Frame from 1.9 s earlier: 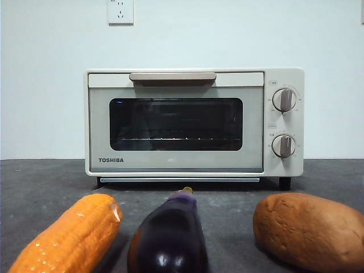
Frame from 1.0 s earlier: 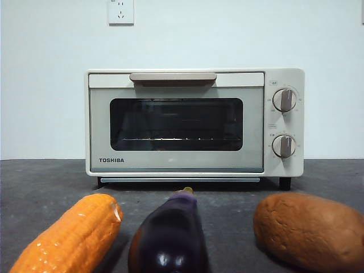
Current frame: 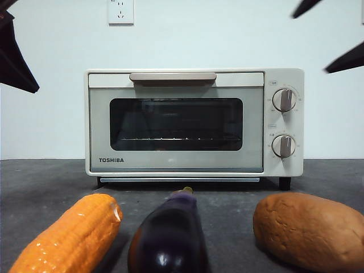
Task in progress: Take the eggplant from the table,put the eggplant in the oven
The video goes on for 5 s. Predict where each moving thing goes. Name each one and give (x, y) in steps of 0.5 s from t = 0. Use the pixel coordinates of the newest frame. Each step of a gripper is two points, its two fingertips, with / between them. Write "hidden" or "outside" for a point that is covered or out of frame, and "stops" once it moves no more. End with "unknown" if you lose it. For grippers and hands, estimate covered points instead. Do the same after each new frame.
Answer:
purple eggplant: (169, 236) (170, 236) (176, 232) (241, 130) (298, 20) hidden hidden hidden (272, 43) (226, 85) (192, 115)
oven door with glass window: (176, 122) (176, 122) (176, 122) (176, 122) (176, 122) (176, 122) (172, 157) (172, 182) stops
left gripper: (35, 92)/(39, 88) (41, 92)/(45, 87) (41, 92)/(45, 88) (56, 89)/(60, 84) (121, 60)/(124, 56) (156, 72)/(160, 70) (157, 90)/(163, 89) (152, 97)/(159, 95) (68, 84)/(73, 81) outside outside
right gripper: (293, 16)/(325, 71) (178, 127)/(238, 156) (150, 225)/(211, 232) (159, 149)/(209, 136) outside outside outside outside (205, 47)/(233, 41) (185, 96)/(198, 88) (167, 129)/(173, 119)

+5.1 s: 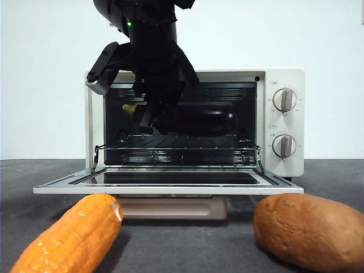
purple eggplant: (187, 120) (186, 129) (187, 130) (188, 130) (188, 130) (188, 130) (189, 127) (190, 118) (190, 121) (190, 125) (190, 125)
oven door with glass window: (172, 182) (172, 182) (172, 182) (172, 182) (172, 182) (172, 182) (172, 174) (173, 145) (176, 123) stops
left gripper: outside outside outside (21, 138)/(26, 135) (32, 190)/(38, 186) (47, 214)/(53, 210) (51, 195)/(56, 191) (65, 153)/(68, 149) (77, 89)/(79, 85) (53, 33)/(56, 29) outside
right gripper: (164, 134)/(169, 123) (160, 136)/(169, 119) (161, 125)/(170, 108) (160, 102)/(170, 86) outside outside outside outside outside (324, 63)/(331, 67) outside

